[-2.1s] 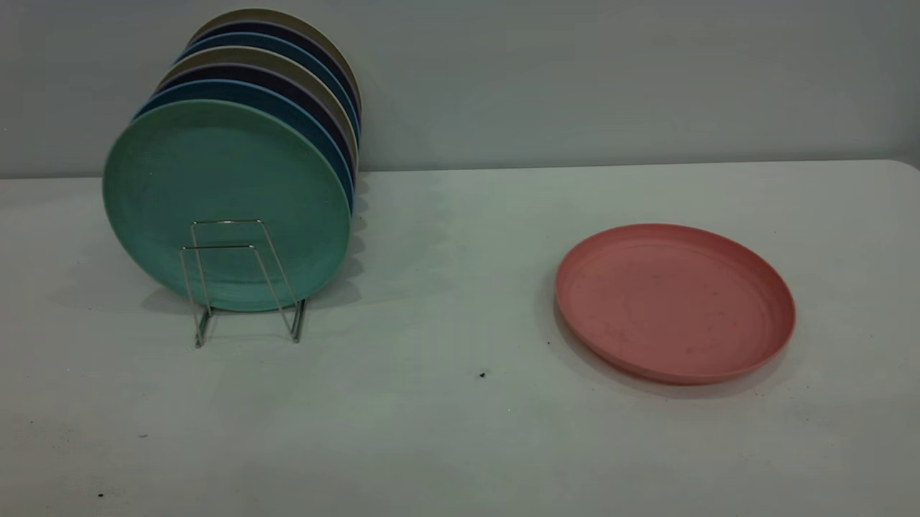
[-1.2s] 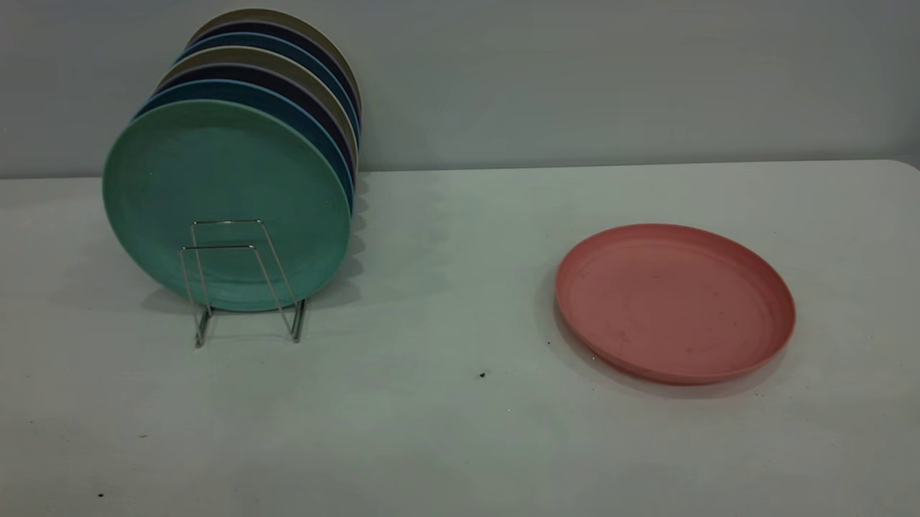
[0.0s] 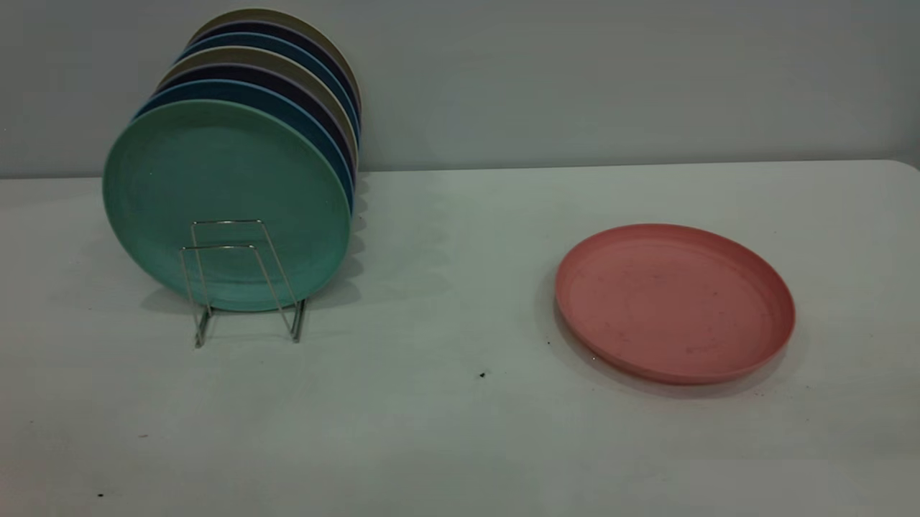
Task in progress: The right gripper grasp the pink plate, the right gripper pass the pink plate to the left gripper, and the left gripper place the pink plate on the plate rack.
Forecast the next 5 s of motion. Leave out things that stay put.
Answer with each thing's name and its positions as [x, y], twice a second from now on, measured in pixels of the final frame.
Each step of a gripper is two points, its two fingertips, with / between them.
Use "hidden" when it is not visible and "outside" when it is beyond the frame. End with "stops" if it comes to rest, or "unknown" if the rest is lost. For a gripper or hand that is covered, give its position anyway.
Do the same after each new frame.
pink plate: [674, 303] [674, 303] [674, 303] [674, 303] [674, 303] [674, 303] [674, 303] [663, 295] [628, 279] [560, 291] [476, 314]
robot's left gripper: outside outside outside outside outside outside outside outside outside [119, 159]/[161, 129] [224, 235]/[260, 205]
robot's right gripper: outside outside [864, 213]/[896, 221] [826, 238]/[846, 253] [819, 279]/[841, 292] [784, 305]/[805, 317] [779, 312]/[795, 321] [775, 311]/[776, 312] [739, 285]/[740, 286] [663, 295]/[663, 295] [596, 300]/[596, 301]

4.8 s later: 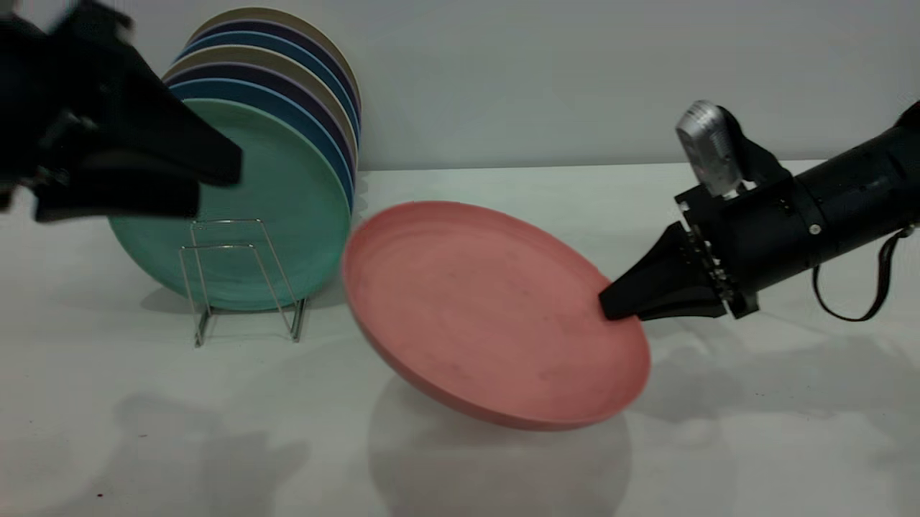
pink plate: [496, 316] [446, 312] [388, 297] [367, 276] [348, 259] [328, 246] [278, 240] [182, 236] [142, 106] [186, 56] [195, 91]
robot's left gripper: [199, 199]/[236, 168] [251, 226]/[284, 193] [256, 216]/[288, 183] [263, 207]/[279, 191] [258, 200]/[268, 191] [239, 159]/[242, 158] [226, 159]/[229, 158] [176, 102]/[177, 105] outside outside outside
robot's right gripper: [607, 309]/[608, 310] [566, 305]/[566, 306] [514, 295]/[515, 296] [502, 275]/[503, 276] [497, 241]/[511, 265] [610, 189]/[626, 238] [648, 206]/[663, 250] [668, 284]/[689, 317] [678, 305]/[699, 333] [681, 311]/[702, 339] [682, 313]/[703, 341]

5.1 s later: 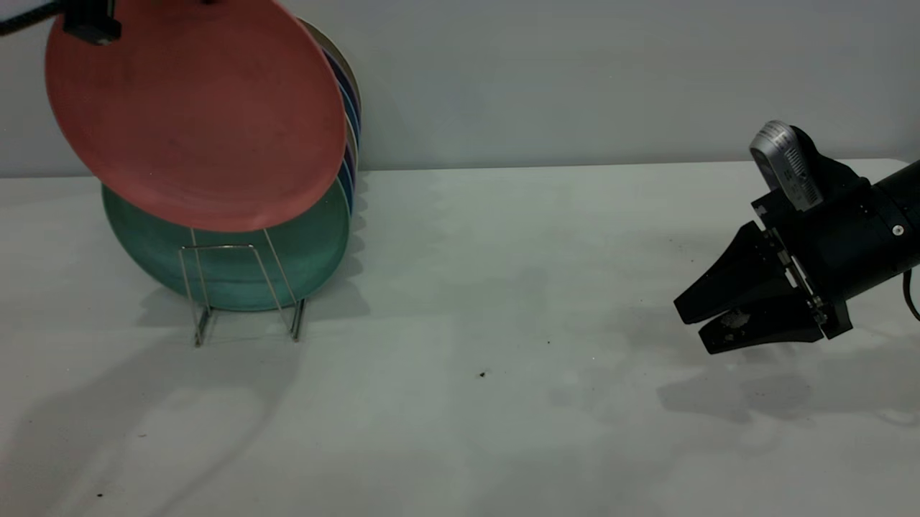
pink plate: [197, 101] [172, 113] [185, 157] [192, 179] [226, 207] [212, 213] [215, 226] stops
robot's left gripper: outside outside [217, 48]/[217, 52] [225, 75]/[224, 80] [229, 66]/[226, 104] [199, 68]/[193, 108] [149, 98]/[140, 136] [114, 68]/[112, 105] outside/[21, 49] outside outside
robot's right gripper: [682, 313]/[704, 341] [683, 314]/[704, 341] [685, 319]/[707, 345] [687, 321]/[709, 347] [687, 321]/[710, 347] [690, 325]/[713, 351] [690, 325]/[713, 351] [690, 325]/[714, 352] [797, 289]/[842, 286] outside outside

